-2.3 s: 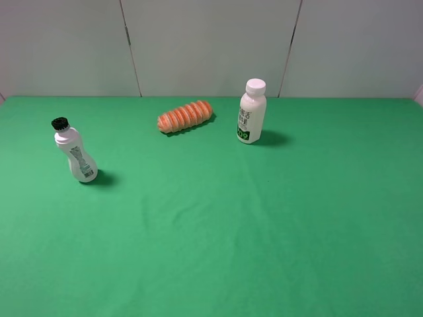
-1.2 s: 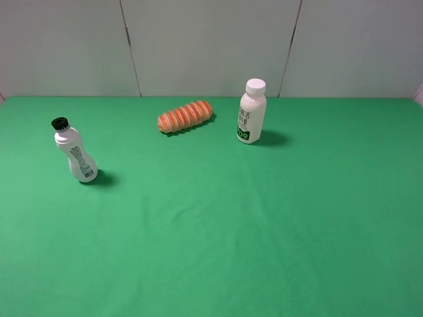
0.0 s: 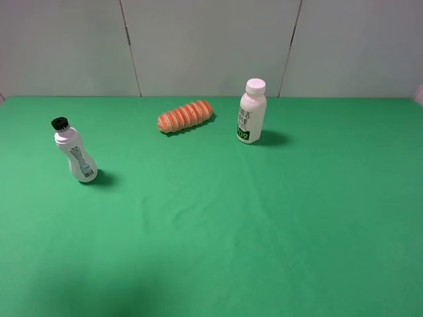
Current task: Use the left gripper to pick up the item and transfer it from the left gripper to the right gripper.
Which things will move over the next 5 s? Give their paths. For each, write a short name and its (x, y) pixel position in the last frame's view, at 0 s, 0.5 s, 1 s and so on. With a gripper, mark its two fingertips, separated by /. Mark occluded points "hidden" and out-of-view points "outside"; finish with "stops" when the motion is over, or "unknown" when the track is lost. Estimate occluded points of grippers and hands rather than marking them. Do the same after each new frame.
white bottle with black cap: (76, 152) (76, 152) (76, 152) (76, 152) (76, 152) (79, 153) (79, 152) (79, 149) (73, 123) (94, 111) (124, 103)
left gripper: outside outside (8, 132)/(66, 135) (42, 144)/(94, 151) (57, 149)/(98, 156) (64, 149)/(90, 153) (66, 148)/(88, 151) (66, 146)/(87, 149) (58, 119)/(82, 120) (79, 107)/(100, 102) (109, 100)/(126, 89)

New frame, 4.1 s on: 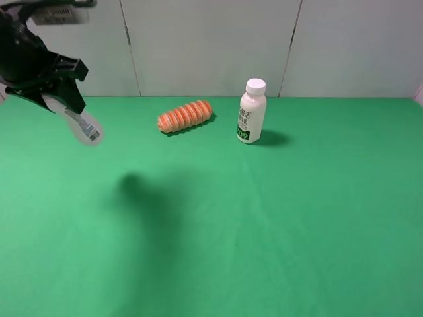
white bottle with black cap: (72, 117) (102, 109) (131, 101) (156, 112) (182, 129) (217, 147) (219, 144) (228, 136) (228, 136) (231, 131) (233, 127)
left gripper: (56, 112)/(81, 113) (86, 105)/(106, 99) (116, 98)/(132, 85) (142, 107)/(157, 98) (171, 122)/(186, 118) (207, 140)/(221, 137) (209, 138)/(223, 134) (217, 130)/(231, 126) (218, 129)/(232, 126) (222, 125)/(236, 122) (225, 121)/(240, 117)
right gripper: outside outside outside outside outside (370, 144)/(422, 99) (310, 151)/(357, 105) (246, 164)/(288, 109) (214, 159)/(252, 106) (206, 154)/(244, 104) (208, 153)/(238, 112)

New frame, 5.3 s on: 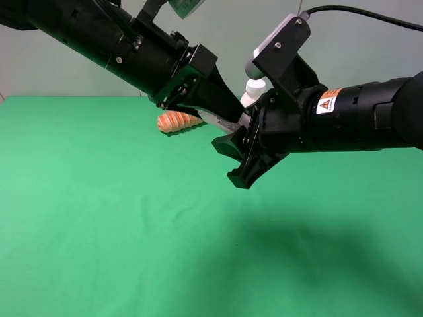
left gripper: (225, 121)/(240, 117) (226, 120)/(242, 115) (217, 121)/(250, 113) (209, 122)/(256, 112) (204, 124)/(251, 117) (136, 95)/(185, 92) (74, 67)/(124, 70) outside outside outside outside

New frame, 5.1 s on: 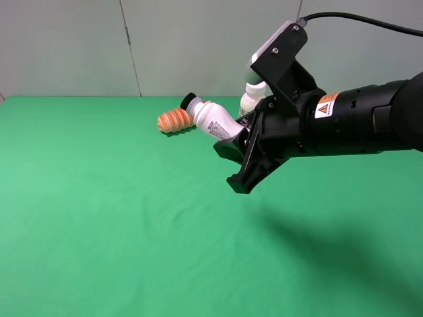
white bottle with black cap: (228, 132) (229, 132) (232, 138) (271, 133) (311, 129) (337, 150) (329, 174) (328, 181) (330, 185) stops
right gripper: (215, 149)/(235, 123) (216, 149)/(235, 123) (220, 154)/(238, 129) (266, 149)/(275, 128) (313, 145)/(313, 128) (331, 155)/(341, 144) (320, 177)/(336, 168) (317, 183)/(336, 174) (301, 185)/(352, 172) (311, 175)/(366, 163) (323, 165)/(379, 154)

